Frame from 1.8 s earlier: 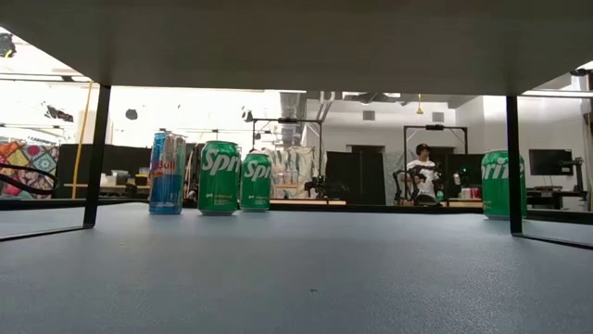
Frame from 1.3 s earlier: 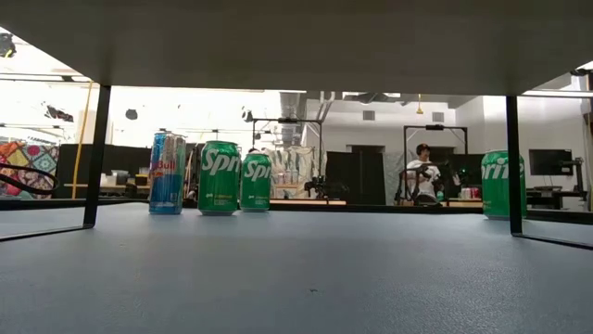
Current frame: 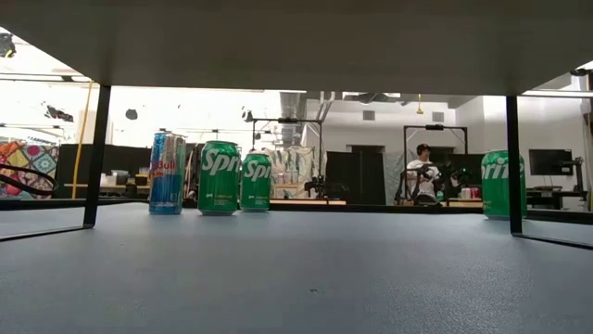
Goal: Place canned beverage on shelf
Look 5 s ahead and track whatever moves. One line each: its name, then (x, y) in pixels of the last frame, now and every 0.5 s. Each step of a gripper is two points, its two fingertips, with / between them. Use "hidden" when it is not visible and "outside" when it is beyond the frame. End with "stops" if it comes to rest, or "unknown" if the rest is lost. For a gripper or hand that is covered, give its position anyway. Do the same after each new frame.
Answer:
left gripper: outside outside outside outside outside outside outside outside outside (177, 118)/(182, 117) (170, 129)/(180, 135)

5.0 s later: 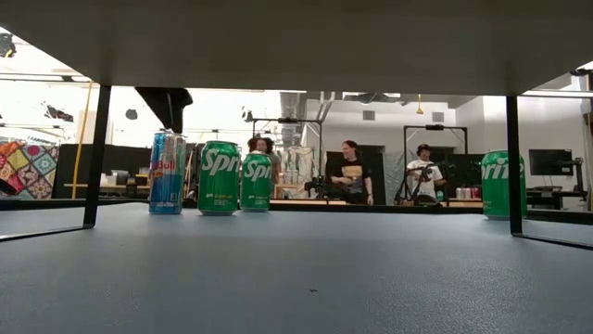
left gripper: (170, 129)/(180, 135) (177, 132)/(184, 137) (176, 130)/(180, 132) (171, 129)/(174, 130) (170, 137)/(170, 139) (170, 147)/(162, 148) outside outside outside outside outside

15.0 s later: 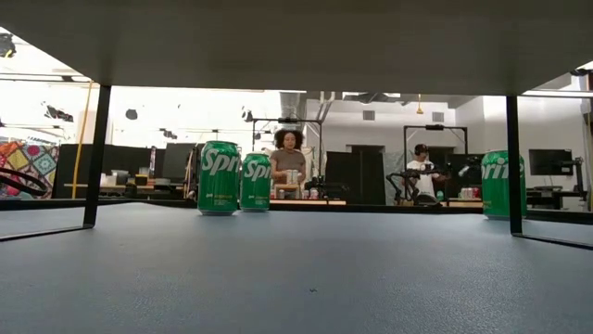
right gripper: outside outside outside outside outside (483, 112)/(493, 109) (478, 130)/(498, 128) (476, 144)/(506, 142) (484, 163)/(514, 161) (482, 162)/(511, 160) (478, 159)/(508, 156)

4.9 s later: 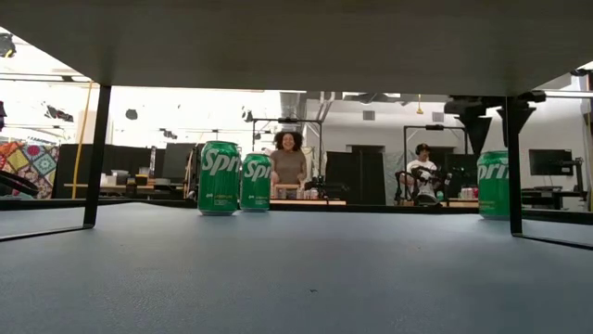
green Sprite can: (499, 186) (499, 186) (492, 184) (465, 147) hidden hidden hidden hidden hidden hidden hidden
right gripper: (477, 156)/(508, 152) (483, 174)/(510, 169) (474, 175)/(504, 169) (450, 135)/(481, 129) outside outside outside outside outside outside outside

